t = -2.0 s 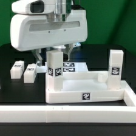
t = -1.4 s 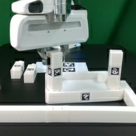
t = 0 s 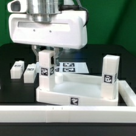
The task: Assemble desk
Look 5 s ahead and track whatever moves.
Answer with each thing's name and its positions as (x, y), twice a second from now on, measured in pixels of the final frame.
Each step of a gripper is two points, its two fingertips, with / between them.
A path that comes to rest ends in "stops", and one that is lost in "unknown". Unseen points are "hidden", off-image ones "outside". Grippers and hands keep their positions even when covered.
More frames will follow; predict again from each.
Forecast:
white desk tabletop: (78, 90) (77, 90) (77, 90) (77, 90) (77, 90) (77, 90) (77, 90) (77, 90) (77, 90) (78, 90) (82, 91)
white desk leg: (47, 71) (46, 71) (46, 71) (46, 71) (46, 71) (46, 71) (46, 71) (46, 71) (46, 71) (47, 71) (51, 73)
white desk leg: (110, 77) (109, 77) (109, 77) (109, 77) (109, 77) (109, 77) (109, 77) (109, 77) (109, 77) (110, 77) (116, 76)
gripper: (42, 62)/(52, 63) (41, 57)/(62, 59) (56, 51)/(77, 53) (61, 50)/(80, 53) (64, 51)/(81, 54) (70, 57)/(77, 62) (76, 59)/(78, 64) (78, 63)/(77, 70) (77, 71)/(77, 80) (77, 76)/(77, 82) (76, 79)/(76, 80)

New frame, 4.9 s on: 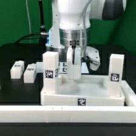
white desk tabletop: (82, 91) (82, 91) (82, 90) (82, 90) (79, 88) (77, 86) (76, 85) (77, 84) (80, 83) (76, 81) (74, 81)
white desk leg: (51, 73) (51, 73) (51, 73) (54, 76) (59, 77) (70, 77) (82, 75) (94, 72) (105, 70) (103, 65) (103, 61)
white desk leg: (116, 76) (116, 76) (116, 75) (117, 73) (115, 70) (112, 65) (105, 60) (98, 56) hidden hidden hidden
gripper: (76, 79)/(76, 80) (76, 79)/(76, 80) (76, 79)/(76, 80) (70, 78)/(71, 79) (62, 78)/(64, 79) (56, 78)/(57, 79) (55, 78)/(57, 79) (54, 79)/(56, 79) (57, 81)/(59, 81) (52, 81)/(54, 81) (60, 83)/(62, 83)

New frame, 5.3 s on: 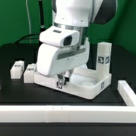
white desk tabletop: (73, 81) (67, 81) (73, 85) (80, 88) (84, 91) stops
white desk leg: (104, 59) (97, 58) (101, 60) (106, 61) hidden (111, 65) stops
white desk leg: hidden (50, 54) (52, 57) (54, 60) (56, 62) (56, 63) stops
gripper: (64, 84)/(65, 83) (64, 84)/(65, 83) (75, 88)/(75, 87) (86, 93)/(86, 92) (92, 96)/(92, 95) (90, 92)/(90, 87) (69, 77)/(72, 69) (61, 67)/(66, 63) (46, 68)/(63, 65) (19, 59)/(41, 57) (19, 59)/(44, 59)

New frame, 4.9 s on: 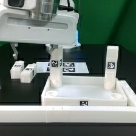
white desk tabletop: (84, 92) (84, 92) (84, 92) (84, 92) (84, 92) (84, 92) (84, 92) (84, 92) (84, 92) (84, 92) (81, 91)
gripper: (20, 59)/(45, 60) outside/(20, 59) outside/(20, 61) outside/(22, 65) (0, 63)/(22, 63) outside/(19, 67) outside/(19, 68) (7, 69)/(27, 70) (8, 69)/(28, 69) (12, 75)/(32, 75) (15, 77)/(34, 77)

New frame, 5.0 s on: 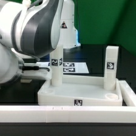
white desk leg: (29, 73) (29, 73) (27, 71) (21, 66) (19, 64) (15, 59) (21, 57) (29, 56) (42, 58) (66, 57) (82, 63)
gripper: (15, 77)/(34, 77) (19, 77)/(30, 77) (19, 76)/(28, 76) (13, 66)/(23, 66) (11, 68)/(21, 67) (5, 58)/(16, 58) outside/(12, 57) (15, 44)/(28, 44) (28, 43)/(42, 44) (68, 38)/(82, 39) (73, 44)/(87, 44)

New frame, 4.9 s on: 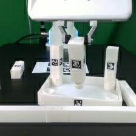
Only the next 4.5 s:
white desk leg: (77, 62) (99, 65) (107, 67) (111, 69) (116, 70) (116, 69) (118, 70) (118, 69) (116, 69) (115, 71)
gripper: (71, 44)/(85, 44) (97, 45)/(111, 45) (96, 46)/(111, 46) (105, 49)/(119, 49) (112, 51)/(125, 51) (111, 50)/(124, 50) (113, 51)/(126, 50) (112, 50)/(126, 50) (111, 50)/(124, 50) (110, 51)/(123, 51)

